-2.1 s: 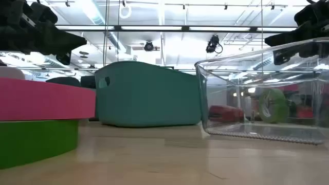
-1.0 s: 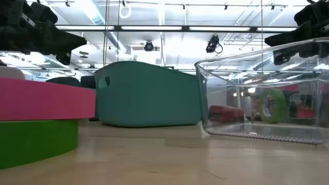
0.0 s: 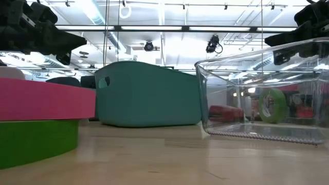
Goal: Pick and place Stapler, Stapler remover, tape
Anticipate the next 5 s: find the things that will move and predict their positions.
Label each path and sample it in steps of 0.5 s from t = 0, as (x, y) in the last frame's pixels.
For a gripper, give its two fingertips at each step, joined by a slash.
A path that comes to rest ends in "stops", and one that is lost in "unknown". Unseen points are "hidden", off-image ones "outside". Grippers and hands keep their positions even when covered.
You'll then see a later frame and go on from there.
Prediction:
robot's left gripper: (85, 43)/(84, 42) (85, 43)/(84, 42) (85, 43)/(84, 42) (87, 45)/(87, 44) (87, 23)/(86, 22) (83, 12)/(82, 10) (82, 3)/(81, 2) (87, 14)/(86, 13) (83, 11)/(82, 10) outside (78, 2)/(77, 1)

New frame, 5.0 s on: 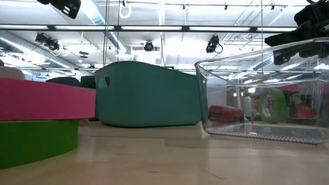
robot's left gripper: (78, 2)/(77, 1) (76, 16)/(74, 15) (66, 21)/(64, 20) (39, 28)/(36, 27) (11, 41)/(7, 40) (11, 45)/outside (33, 60)/outside (32, 89)/outside (42, 94)/outside (32, 92)/outside (25, 91)/outside

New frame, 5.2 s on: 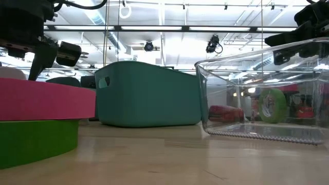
pink and white stapler: (9, 92) (12, 84) (10, 87) (9, 88) (9, 91) (10, 92) (11, 92) (13, 92) (15, 90) (15, 85) (23, 84)
robot's left gripper: (25, 91)/outside (29, 82)/outside (29, 83)/outside (26, 88)/outside (31, 88)/outside (32, 101)/outside (31, 105)/outside (21, 104)/outside (25, 97)/outside (13, 90)/outside (34, 91)/(11, 88)

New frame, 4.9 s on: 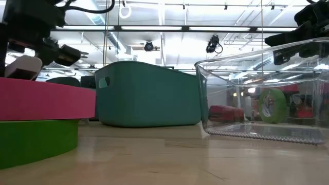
pink and white stapler: (20, 84) (31, 81) (42, 77) (47, 73) (59, 60) (76, 56) (101, 51) (129, 46) (152, 47) (156, 62) (157, 81)
robot's left gripper: (28, 89)/(3, 85) (47, 85)/(28, 82) (56, 76)/(42, 74) (64, 69)/(51, 67) (72, 61)/(62, 60) (83, 56)/(77, 57) (109, 46)/(107, 48) (135, 41)/(135, 40) (156, 45)/(156, 41) (161, 67)/(161, 61) (158, 82)/(161, 78)

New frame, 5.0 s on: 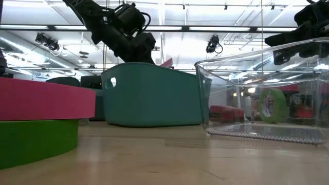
robot's left gripper: (158, 82)/(161, 78) (150, 90)/(154, 86) (148, 91)/(153, 87) (148, 89)/(154, 84) (147, 71)/(149, 65) (144, 60)/(138, 55) (119, 49)/(105, 43) (92, 69)/(70, 64) (85, 91)/(60, 90) (89, 91)/(63, 92) (89, 103)/(56, 108)

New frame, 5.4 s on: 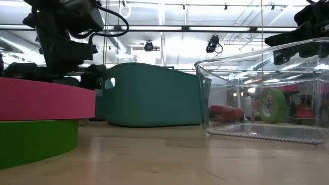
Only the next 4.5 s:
robot's left gripper: (92, 108)/(60, 115) (93, 109)/(63, 116) (89, 110)/(65, 114) (85, 110)/(68, 113) (81, 111)/(72, 113) (76, 112)/(76, 112) (78, 107)/(78, 107) (76, 106)/(74, 106) (82, 109)/(66, 111) (85, 111)/(69, 113)

